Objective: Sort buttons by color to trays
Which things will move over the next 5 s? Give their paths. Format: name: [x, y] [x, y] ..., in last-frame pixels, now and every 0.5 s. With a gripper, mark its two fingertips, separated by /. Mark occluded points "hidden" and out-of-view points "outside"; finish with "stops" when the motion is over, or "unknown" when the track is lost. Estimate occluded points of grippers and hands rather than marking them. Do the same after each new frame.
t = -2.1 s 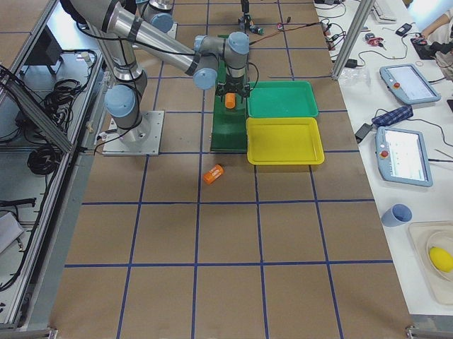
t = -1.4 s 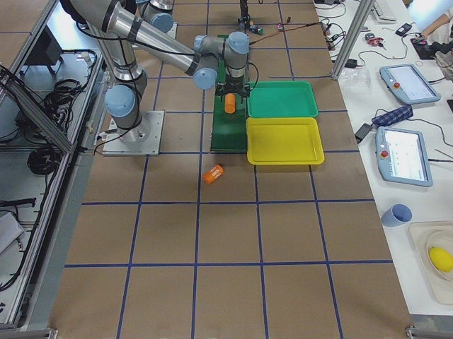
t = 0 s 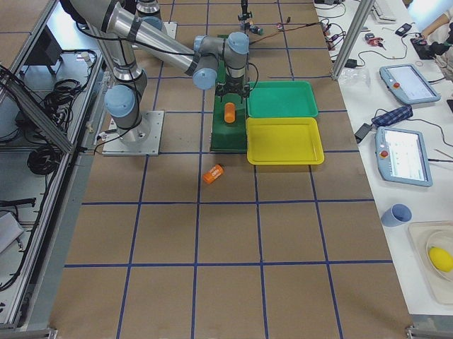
plain orange cylinder: [229, 113] [229, 116] [229, 120] [229, 123] [229, 127] [229, 130] [229, 134] [229, 138] [229, 141] [234, 151] [241, 164]
yellow push button: hidden hidden hidden hidden hidden hidden hidden [234, 84] [234, 87] [235, 90] [236, 93]
green push button: [245, 16] hidden hidden hidden hidden [234, 39] hidden hidden hidden hidden hidden
robot's left gripper: [244, 18]/[244, 21] [234, 28]/[234, 32] [235, 32]/[234, 35] [235, 35]/[234, 38] [235, 32]/[233, 37] [242, 16]/[240, 24] [239, 8]/[241, 15] [240, 15]/[241, 22] [240, 21]/[241, 28] [241, 25]/[241, 27] [241, 19]/[242, 22]
robot's right gripper: [222, 101]/[241, 103] [223, 101]/[241, 102] [223, 101]/[241, 103] [223, 102]/[242, 104] [224, 105]/[242, 107] [224, 106]/[243, 109] [227, 103]/[243, 111] [234, 99]/[241, 112] [239, 95]/[239, 109] stops

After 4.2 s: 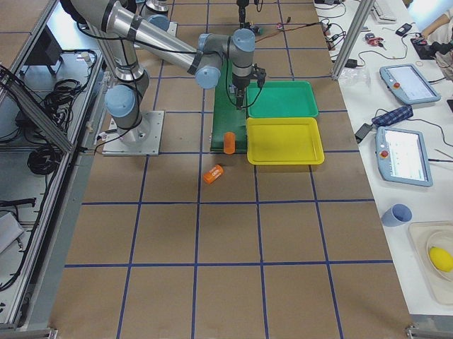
plain orange cylinder: [229, 143] [236, 155] [243, 168] [250, 181] [245, 181] [240, 180] stops
yellow push button: [234, 88] [235, 91] [236, 94] [237, 97] [242, 98] [248, 98] [256, 108] [267, 128] [271, 140] [267, 144] [267, 144]
yellow push button: [247, 25] [246, 22] [244, 18] [243, 14] hidden hidden hidden [234, 41] [234, 42] [234, 44] hidden
robot's left gripper: [240, 23]/[241, 28] [241, 24]/[242, 26] [241, 17]/[241, 20] [237, 16]/[238, 19] [233, 24]/[233, 27] [228, 31]/[228, 33] [228, 34]/[228, 37] [231, 26]/[230, 33] [240, 6]/[240, 14] [248, 5]/[247, 13] [253, 15]/[250, 22]
robot's right gripper: [240, 95]/[239, 109] [239, 96]/[238, 110] [238, 91]/[238, 105] [235, 88]/[235, 102] [235, 92]/[234, 104] [237, 100]/[237, 105] [258, 103]/[258, 107] [270, 129]/[270, 135] [270, 137]/[271, 147] [265, 127]/[267, 143] [247, 111]/[249, 127]

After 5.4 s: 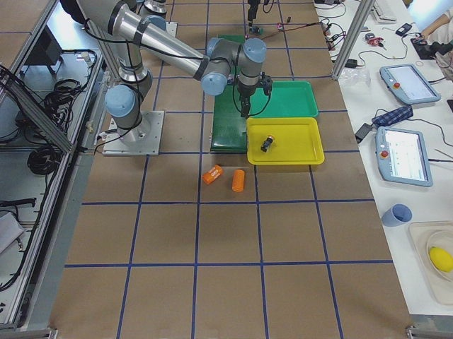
green push button: hidden hidden [234, 85] [234, 88] [234, 91] [234, 95] [234, 98] [234, 101] [246, 98] [258, 95] [270, 93]
green push button: [256, 30] [256, 28] [256, 26] [250, 24] [243, 20] [238, 25] [236, 30] hidden hidden hidden hidden
robot's left gripper: [253, 20]/[250, 27] [254, 26]/[251, 32] [253, 28]/[251, 31] [252, 17]/[251, 20] [239, 19]/[239, 22] [230, 26]/[231, 29] [233, 29]/[233, 32] [232, 31]/[232, 34] [230, 32]/[231, 35] [231, 26]/[232, 33] [235, 10]/[235, 18]
robot's right gripper: [241, 101]/[243, 116] [236, 95]/[237, 109] [234, 93]/[235, 107] [233, 94]/[233, 107] [233, 94]/[233, 107] [233, 93]/[233, 107] [236, 91]/[237, 104] [235, 93]/[237, 106] [235, 100]/[235, 106] [248, 96]/[249, 102] [272, 91]/[273, 96]

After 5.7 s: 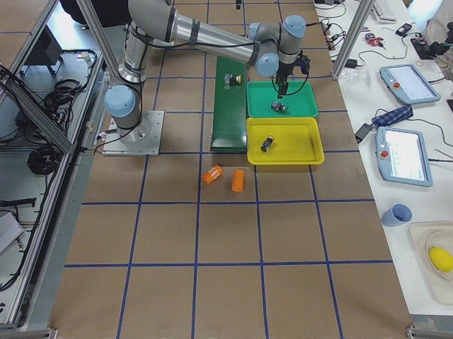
yellow push button: [233, 80] [233, 83] [233, 86] [233, 88] [233, 91] [233, 94] [233, 97] [233, 100] [233, 103] [238, 104] [244, 104]
robot's left gripper: [237, 2]/[238, 11] outside/[233, 9] outside/[228, 4] outside/[230, 4] outside outside outside outside outside stops
robot's right gripper: [278, 85]/[279, 98] [263, 88]/[266, 101] [249, 101]/[253, 114] [236, 104]/[239, 117] [233, 100]/[236, 115] [235, 100]/[237, 115] [237, 98]/[237, 113] [235, 94]/[235, 109] [234, 95]/[234, 108] [234, 97]/[233, 110] [234, 105]/[234, 110]

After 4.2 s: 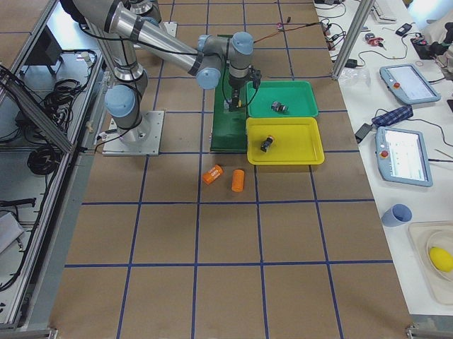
yellow push button: [233, 104] [240, 104] [247, 104] [257, 106] [276, 112] [276, 131] stops
green push button: hidden hidden hidden hidden [233, 75] [233, 78] [233, 81] [233, 84] [233, 87] [233, 90] [233, 93]
robot's right gripper: [234, 95]/[234, 108] [234, 99]/[233, 111] [236, 105]/[236, 109] [260, 105]/[260, 109] [276, 109]/[277, 114] [274, 107]/[277, 120] [259, 101]/[261, 115] [241, 97]/[242, 111] [237, 98]/[238, 112] stops

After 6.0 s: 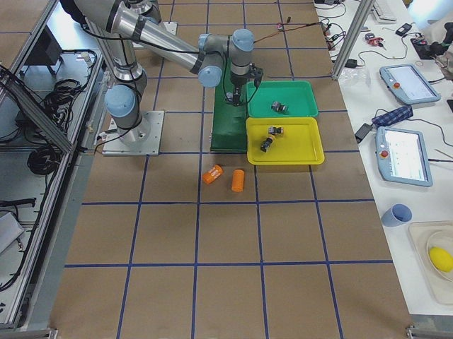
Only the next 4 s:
green push button: [233, 98] [233, 101] [236, 102] [242, 102] [252, 104] [263, 107] [269, 109] stops
robot's right gripper: [238, 92]/[235, 106] [237, 95]/[235, 108] [241, 99]/[239, 110] [250, 99]/[249, 105] [274, 89]/[274, 96] [279, 91]/[279, 98] [270, 88]/[270, 102] [257, 89]/[260, 102] [248, 65]/[250, 80]

